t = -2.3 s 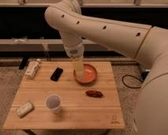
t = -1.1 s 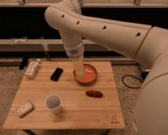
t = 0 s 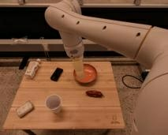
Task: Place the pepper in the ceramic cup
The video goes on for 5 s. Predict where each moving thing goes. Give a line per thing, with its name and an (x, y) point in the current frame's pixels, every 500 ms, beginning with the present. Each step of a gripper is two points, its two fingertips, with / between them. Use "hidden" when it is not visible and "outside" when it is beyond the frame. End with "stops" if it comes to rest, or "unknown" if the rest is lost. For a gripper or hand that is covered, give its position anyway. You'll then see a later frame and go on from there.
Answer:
robot's right gripper: (82, 79)/(80, 62) (82, 79)/(81, 62) (84, 83)/(84, 67) (86, 88)/(86, 73) (90, 97)/(89, 83) (93, 103)/(91, 88) (94, 100)/(93, 85) (94, 102)/(94, 88) (94, 104)/(93, 90) (94, 104)/(93, 94) (93, 99)/(93, 98)

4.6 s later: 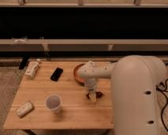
dark red dried pepper: (94, 95) (93, 96) (86, 91) (71, 91) (56, 96) (48, 101) (48, 102) (50, 101) stops
robot's right gripper: (94, 103)/(93, 95) (93, 98)/(93, 97) (86, 92)/(86, 91) (71, 92)/(71, 90) (53, 99)/(52, 98) (45, 104)/(44, 102) (49, 112)/(44, 99) (49, 113)/(44, 96) (50, 111)/(45, 94) (50, 111)/(45, 93) (52, 109)/(47, 92)

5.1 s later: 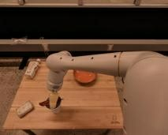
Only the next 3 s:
robot's right gripper: (52, 108)/(48, 91) (54, 107)/(50, 94) (54, 103)/(54, 101) (55, 102)/(55, 101) (55, 103)/(54, 102) (54, 104)/(54, 103) (55, 101)/(55, 100)

